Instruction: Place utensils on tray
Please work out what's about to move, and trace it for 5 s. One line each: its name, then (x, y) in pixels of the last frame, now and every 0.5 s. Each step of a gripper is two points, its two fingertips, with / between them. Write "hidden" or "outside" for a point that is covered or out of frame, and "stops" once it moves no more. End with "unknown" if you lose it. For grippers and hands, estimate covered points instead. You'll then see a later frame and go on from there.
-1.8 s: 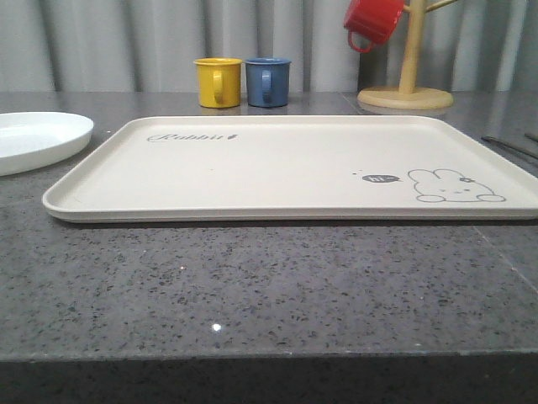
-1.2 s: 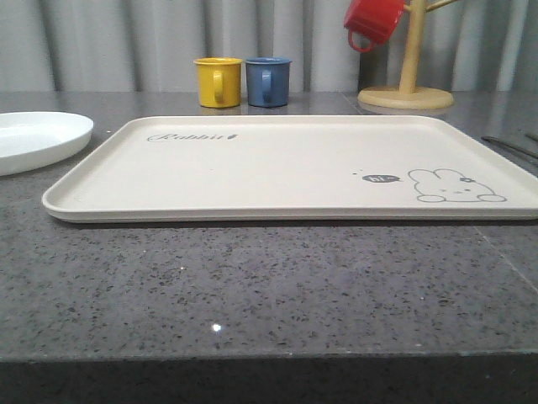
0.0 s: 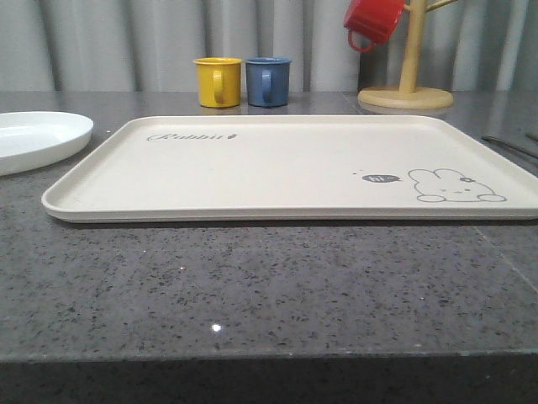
white plate: (19, 142) (19, 142) (19, 142) (21, 143) (26, 143) (123, 76) (210, 139) (211, 149) (211, 160) stops
left gripper: outside outside outside outside outside (59, 72)/(49, 79) (145, 127)/(134, 135) outside outside outside outside

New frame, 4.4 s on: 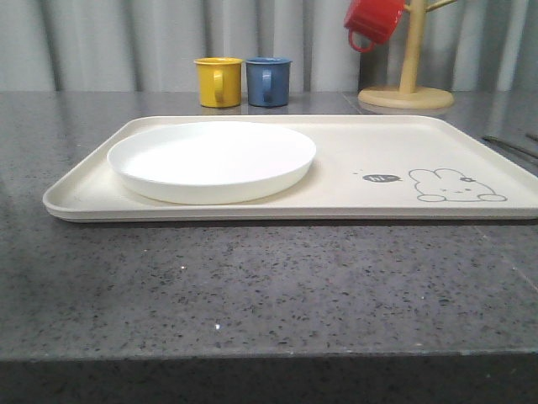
metal fork: (518, 149) (518, 149) (518, 149) (518, 138) (518, 127) (518, 116) (407, 129) (360, 161) (359, 167) stops
right gripper: outside outside outside outside outside (513, 123)/(525, 128) (383, 127)/(394, 130) (337, 155)/(358, 157) outside outside outside

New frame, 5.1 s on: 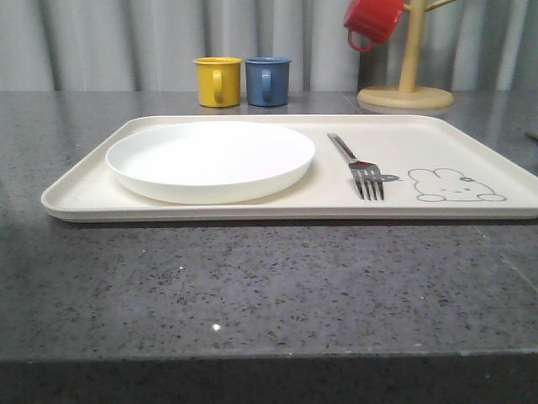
metal chopsticks: (533, 137) (533, 137) (533, 137) (477, 108) (423, 153) (411, 167) stops
right gripper: outside outside outside (467, 107)/(483, 113) (422, 158)/(439, 162) (439, 129)/(467, 130) outside outside outside outside outside

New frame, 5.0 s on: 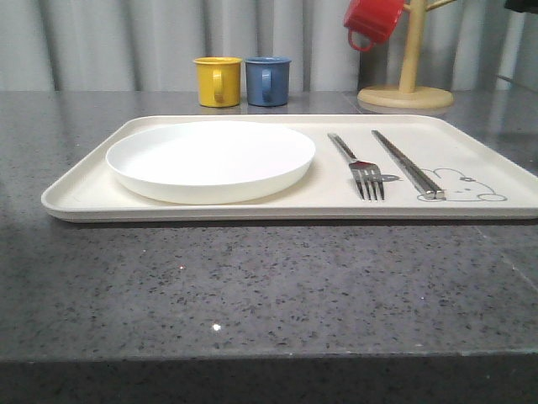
metal spoon: (528, 88) (481, 136) (471, 159) (467, 167) stops
right gripper: outside (466, 132)/(482, 138) (456, 151)/(480, 157) (465, 107)/(492, 113) outside outside outside outside outside outside outside

